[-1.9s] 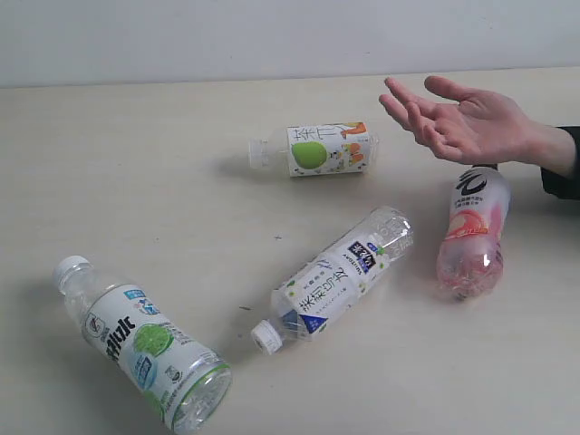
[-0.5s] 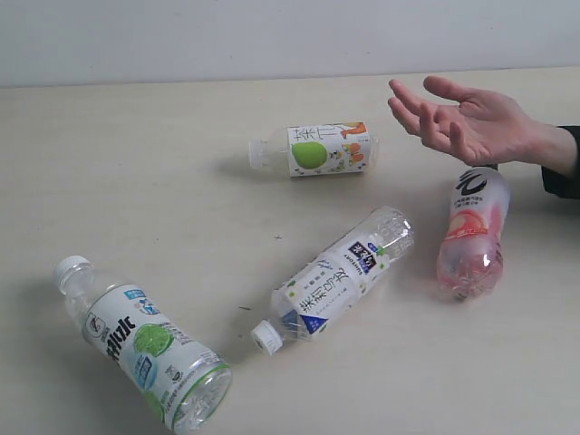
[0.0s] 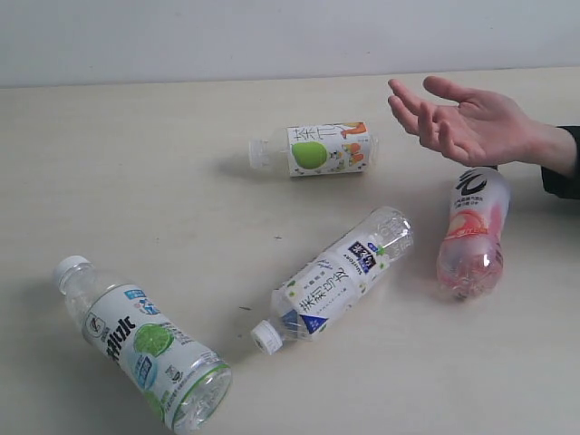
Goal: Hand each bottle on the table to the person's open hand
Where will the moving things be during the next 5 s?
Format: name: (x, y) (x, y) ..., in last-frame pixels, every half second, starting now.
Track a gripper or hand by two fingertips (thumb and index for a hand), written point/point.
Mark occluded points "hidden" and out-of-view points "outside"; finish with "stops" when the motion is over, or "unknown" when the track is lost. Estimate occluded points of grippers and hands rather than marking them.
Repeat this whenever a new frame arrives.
clear bottle with lime label: (143, 344) (143, 344) (143, 344) (143, 344) (144, 340) (142, 336) (133, 302) (122, 211) (399, 102) (476, 107) (453, 140)
person's hand: (426, 82)/(390, 82) (426, 82)/(390, 82) (426, 82)/(390, 82) (426, 83)/(390, 83) (426, 83)/(390, 84) (426, 83)/(389, 85) (425, 83)/(389, 88) (426, 85)/(389, 96) (433, 75)/(384, 95) (434, 87)/(379, 111) (434, 94)/(379, 122)
robot's right gripper: outside (452, 31)/(452, 31) (255, 225)/(274, 202) (153, 303)/(200, 241) (120, 354)/(172, 283) (128, 388)/(174, 314) (133, 377)/(167, 323) (101, 261)/(151, 213) (411, 55)/(466, 35) (434, 131)/(481, 124) (417, 163)/(466, 156)

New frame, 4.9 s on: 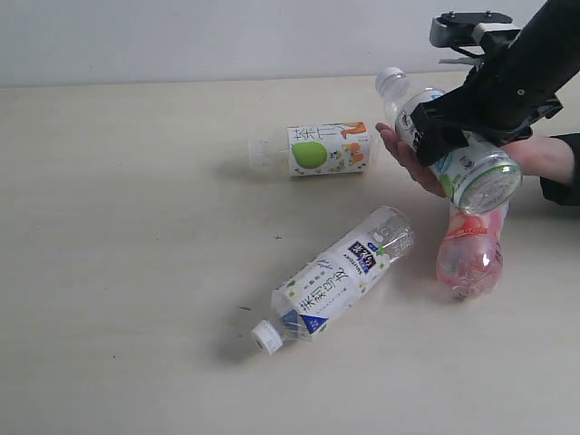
clear bottle with lime label: (451, 143) (458, 128) (576, 11) hidden hidden hidden hidden hidden hidden hidden hidden
person's hand: (433, 100)/(378, 125) (440, 71)/(381, 110) (539, 0)/(488, 7) outside outside outside (472, 15)/(426, 18) (419, 76)/(370, 93) (418, 81)/(371, 93) (420, 78)/(373, 87) (421, 75)/(374, 84)
robot's right gripper: (420, 162)/(464, 156) (417, 130)/(495, 118) (570, 85)/(578, 82) outside outside outside outside outside outside (556, 199)/outside (473, 184)/(544, 198)

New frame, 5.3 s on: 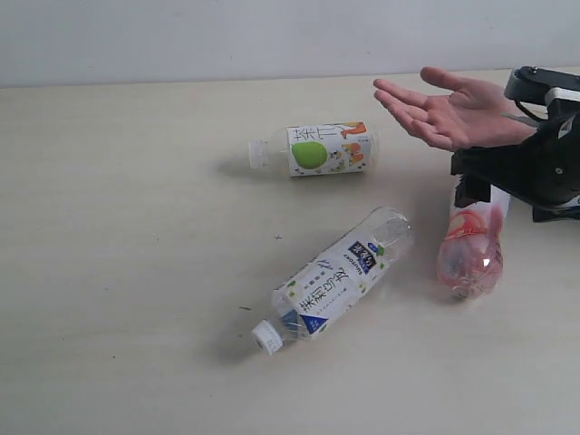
pink bottle with black cap: (473, 230) (473, 230) (473, 230) (488, 236) (551, 242) (558, 151) (558, 82) (527, 101) (496, 120) (475, 133) (464, 137)
person's hand: (422, 73)/(375, 82) (423, 72)/(376, 84) (421, 76)/(375, 86) (420, 78)/(377, 85) (422, 72)/(380, 77) (423, 71)/(380, 76) (424, 72)/(380, 78) (426, 82)/(380, 91) (428, 91)/(379, 104) (432, 96)/(379, 112) (442, 91)/(380, 111)
robot's right gripper: (457, 204)/(531, 218) (454, 196)/(527, 213) (448, 191)/(519, 213) (450, 222)/(503, 237) (536, 275)/outside outside (543, 89)/outside (449, 103)/(494, 93) (438, 134)/(480, 124) (438, 134)/(481, 125) (429, 142)/(494, 128)

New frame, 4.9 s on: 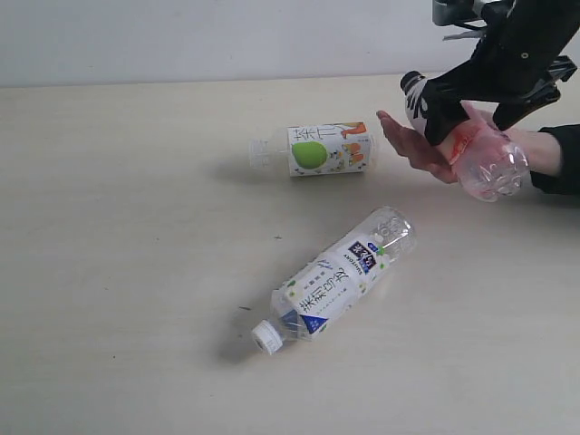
pink bottle with black cap: (467, 138) (455, 132) hidden hidden hidden hidden hidden hidden hidden hidden hidden
person's hand: (444, 98)/(378, 113) (434, 65)/(391, 102) outside outside outside outside outside (459, 30)/(406, 37) (443, 68)/(383, 90) (435, 81)/(376, 105) (433, 83)/(374, 107)
robot's right gripper: (429, 143)/(494, 128) (446, 62)/(520, 50) outside (577, 117)/(577, 117) outside outside outside stops

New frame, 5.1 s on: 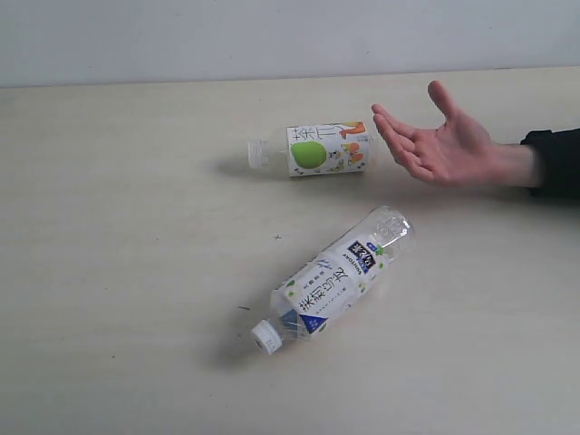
Suntory bottle with white and blue label: (335, 277) (335, 277) (335, 277) (335, 277) (335, 277) (333, 274) (331, 271) (352, 224) (385, 144) (434, 122) (465, 132)
person's hand: (433, 83)/(374, 107) (434, 83)/(375, 107) (434, 82)/(374, 107) (433, 83)/(374, 108) (433, 83)/(374, 108) (433, 84)/(375, 109) (432, 84)/(375, 110) (432, 85)/(375, 111) (432, 86)/(375, 111) (433, 88)/(376, 113) (440, 98)/(382, 125)
robot's left gripper: outside outside (95, 65)/(96, 66) (190, 193)/(190, 193) (318, 227)/(351, 293) (310, 269)/(340, 333) (313, 275)/(336, 327) (317, 265)/(341, 317) (357, 172)/(407, 210) (400, 142)/(477, 149) (447, 153)/(521, 130)

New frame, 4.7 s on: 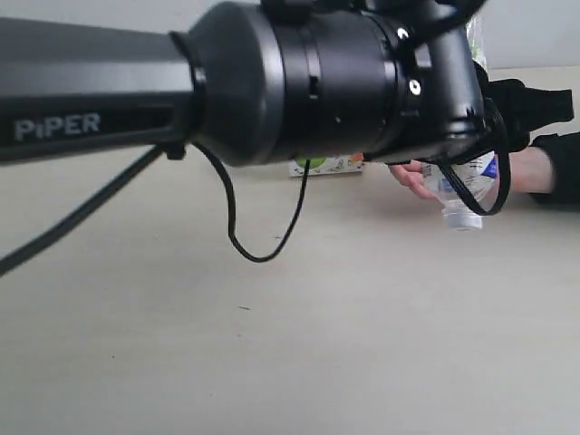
Suntory bottle with white and blue label: (456, 120) (470, 140) (472, 159) (471, 164) (464, 165) hidden hidden hidden hidden hidden hidden
person's hand: (433, 89)/(376, 114) (444, 104)/(385, 131) (446, 113)/(388, 145) (448, 116)/(390, 150) (453, 113)/(394, 150) outside outside outside outside outside (426, 117)/(382, 143)
robot's left gripper: (427, 139)/(507, 134) (453, 169)/(523, 143) (462, 189)/(529, 167) (453, 193)/(534, 166) (448, 179)/(538, 152) (445, 117)/(515, 110) (329, 107)/(330, 107) (96, 208)/(96, 209) outside (11, 346)/(11, 347) (11, 346)/(11, 347)

